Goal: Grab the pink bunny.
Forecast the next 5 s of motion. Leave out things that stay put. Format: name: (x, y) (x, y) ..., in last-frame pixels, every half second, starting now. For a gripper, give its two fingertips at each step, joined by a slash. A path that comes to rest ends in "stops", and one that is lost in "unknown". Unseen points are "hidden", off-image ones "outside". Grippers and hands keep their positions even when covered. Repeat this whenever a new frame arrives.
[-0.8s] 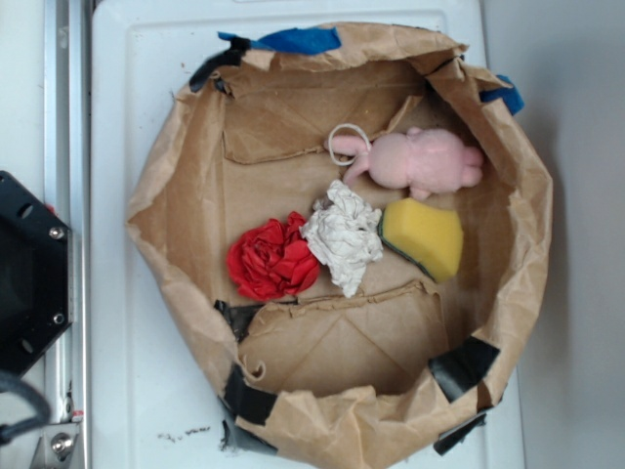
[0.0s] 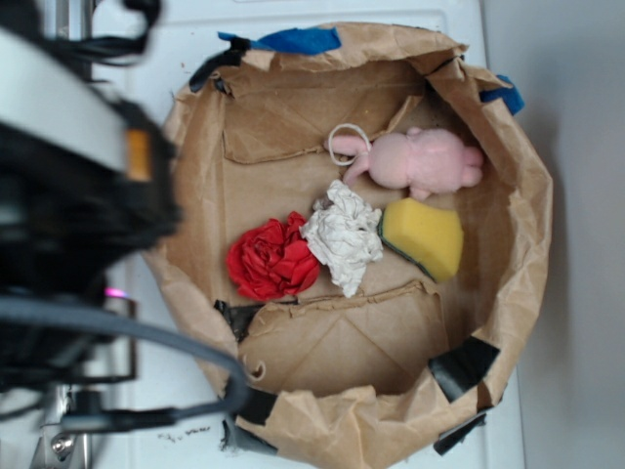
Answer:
pink plush bunny: (412, 161) (412, 161) (412, 161) (412, 161) (412, 161) (412, 160) (414, 158) (415, 163) (416, 166) (397, 163) (377, 159)
yellow sponge: (423, 237) (423, 237) (423, 237) (423, 237) (424, 237) (428, 235) (436, 230) (448, 235) (451, 239) (446, 241) (440, 242)
crumpled white paper: (343, 235) (343, 235) (343, 235) (342, 235) (337, 234) (336, 229) (339, 227) (334, 229) (329, 225) (321, 221) (313, 219)
crumpled red paper: (272, 258) (272, 258) (272, 258) (272, 258) (271, 256) (273, 255) (275, 254) (272, 256) (270, 256) (264, 259) (259, 264)
robot's right gripper: (137, 205)/(125, 356) (367, 203)/(355, 313) (420, 193)/(411, 298) (433, 182)/(425, 280) (406, 170)/(397, 259) (400, 157)/(392, 245) (409, 145)/(405, 233) (411, 154)/(403, 239) (406, 178)/(400, 241) (396, 182)/(391, 242) (347, 160)/(345, 234)

